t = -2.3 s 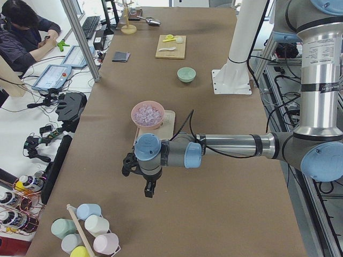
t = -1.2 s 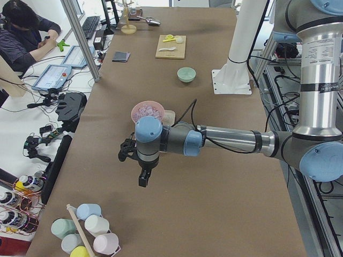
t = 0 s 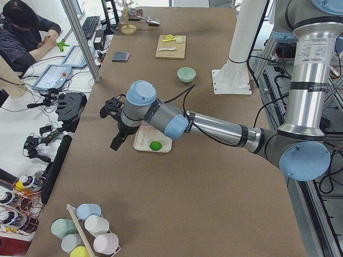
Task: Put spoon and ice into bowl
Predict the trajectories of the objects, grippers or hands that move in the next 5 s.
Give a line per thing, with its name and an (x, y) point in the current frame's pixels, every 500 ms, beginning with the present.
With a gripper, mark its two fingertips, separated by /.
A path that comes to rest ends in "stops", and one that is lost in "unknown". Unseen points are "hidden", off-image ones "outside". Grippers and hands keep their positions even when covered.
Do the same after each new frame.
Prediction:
clear ice cube: hidden hidden hidden hidden (145, 112) (145, 112) (145, 112) (145, 109) (146, 104) (147, 99) (157, 92)
robot's left gripper: (116, 148)/(128, 133) (124, 129)/(134, 116) (135, 114)/(143, 103) (142, 109)/(151, 101) (143, 111)/(151, 103) (143, 113)/(150, 106) (145, 114)/(151, 107) (146, 113)/(151, 108) (147, 111)/(150, 108) (148, 103)/(150, 100) (152, 88)/(154, 85)
robot's right gripper: outside (168, 1)/outside (165, 10)/(164, 6) (165, 19)/(165, 15) stops

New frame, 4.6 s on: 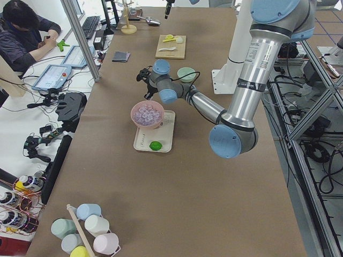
clear ice cube: (147, 99) (160, 91) (173, 83) (184, 76) hidden hidden (186, 77) stops
robot's left gripper: (148, 100)/(150, 97) (156, 86)/(158, 83) (176, 78)/(177, 75) (183, 74)/(184, 71) (184, 74)/(187, 68) (175, 70)/(179, 58) (152, 88)/(158, 76) (131, 120)/(141, 108) (126, 137)/(138, 124) stops
robot's right gripper: (165, 21)/(165, 16) (165, 21)/(165, 16) (165, 21)/(165, 17) (165, 21)/(165, 17) (165, 21)/(165, 17) (165, 22)/(165, 18) (165, 29)/(165, 24) (163, 39)/(163, 33) (163, 47)/(163, 41) (163, 52)/(163, 46) (162, 52)/(163, 49)

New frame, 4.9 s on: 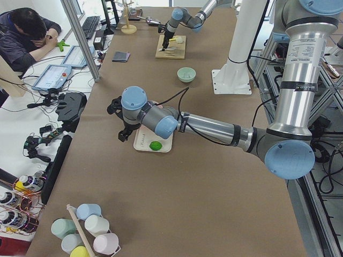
white spoon: (168, 49) (168, 49) (169, 50) (171, 50) (173, 51) (180, 58) (184, 65) (184, 71) stops
robot's left gripper: (126, 139)/(138, 126) (126, 139)/(138, 126) (126, 139)/(138, 126) (127, 144)/(139, 130) (129, 152)/(140, 137) (130, 154)/(140, 139) (130, 157)/(140, 142) (129, 158)/(139, 143) (129, 158)/(139, 143) (128, 170)/(138, 155) (140, 189)/(147, 172)
robot's right gripper: (162, 52)/(163, 48) (163, 53)/(163, 50) (163, 52)/(163, 51) (163, 51)/(164, 50) (168, 53)/(169, 52) (177, 59)/(178, 59) (178, 65)/(179, 64) (178, 67)/(180, 66) (175, 65)/(179, 61) (166, 55)/(171, 48) (158, 46)/(161, 39)

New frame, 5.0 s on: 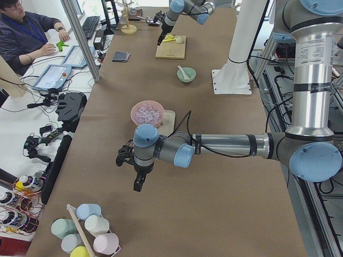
robot's left gripper: (141, 190)/(148, 172) (150, 191)/(155, 172) (152, 193)/(157, 174) (155, 195)/(159, 175) stops
robot's right gripper: (157, 45)/(161, 38) (154, 29)/(154, 21) (159, 15)/(157, 9) (168, 11)/(166, 6) (176, 14)/(173, 9) (178, 11)/(176, 6) (182, 7)/(182, 2) stops

